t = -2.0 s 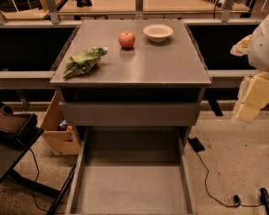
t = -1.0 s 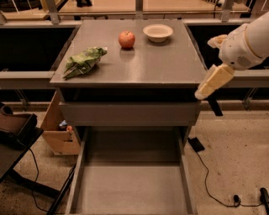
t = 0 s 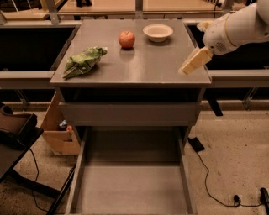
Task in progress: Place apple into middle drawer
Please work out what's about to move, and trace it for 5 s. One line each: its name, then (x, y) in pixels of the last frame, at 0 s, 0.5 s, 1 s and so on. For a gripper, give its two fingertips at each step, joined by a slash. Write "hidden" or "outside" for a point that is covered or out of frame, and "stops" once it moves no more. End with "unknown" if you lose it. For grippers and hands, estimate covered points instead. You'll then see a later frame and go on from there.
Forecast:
red apple: (127, 39) (127, 39) (127, 39) (127, 39) (127, 39) (126, 39) (124, 39) (123, 41) (122, 41) (127, 29) (135, 18)
robot gripper with yellow fingers: (181, 73)/(198, 26) (162, 60)/(178, 18) (144, 49)/(163, 11) (131, 46)/(152, 13) (120, 48)/(141, 18) (115, 51)/(134, 23) (116, 53)/(131, 28) (116, 50)/(125, 34) (116, 50)/(123, 36) (121, 39)/(127, 24) (130, 28)/(135, 14)

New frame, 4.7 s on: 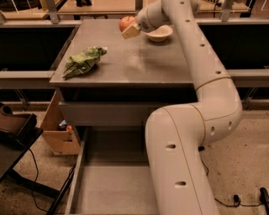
red apple: (128, 25) (139, 14) (149, 9) (170, 2) hidden hidden hidden hidden (166, 2) (152, 49) (142, 83)
robot gripper with yellow fingers: (123, 35)/(129, 20) (133, 25)/(139, 11) (143, 20)/(149, 6) (162, 11)/(169, 1) outside outside outside outside (146, 18)/(156, 0) (134, 60)/(144, 44) (127, 91)/(135, 77)

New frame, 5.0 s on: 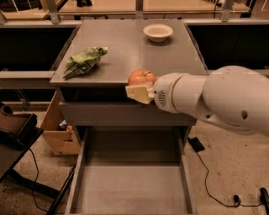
red apple: (142, 83) (144, 93) (141, 109) (139, 129) (140, 151) (138, 152) (131, 156) (125, 158) (123, 159) (122, 160) (121, 161)
robot gripper with yellow fingers: (127, 91)/(135, 77) (129, 101)/(137, 88) (128, 117)/(136, 104) (128, 137)/(135, 125) (131, 159)/(137, 147) (129, 160)/(135, 147) (122, 163)/(129, 150) (117, 166)/(125, 152) (116, 168)/(123, 152) (115, 169)/(122, 153) (114, 170)/(122, 154)

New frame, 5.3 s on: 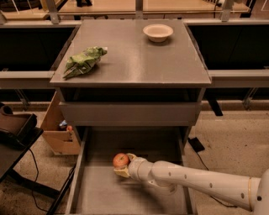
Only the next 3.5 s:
red apple: (121, 161) (147, 162) (156, 162) stops
robot gripper with yellow fingers: (114, 170)/(121, 154) (112, 178)/(132, 150) (110, 180)/(135, 147) (109, 194)/(132, 157) (111, 213)/(134, 171) outside outside outside

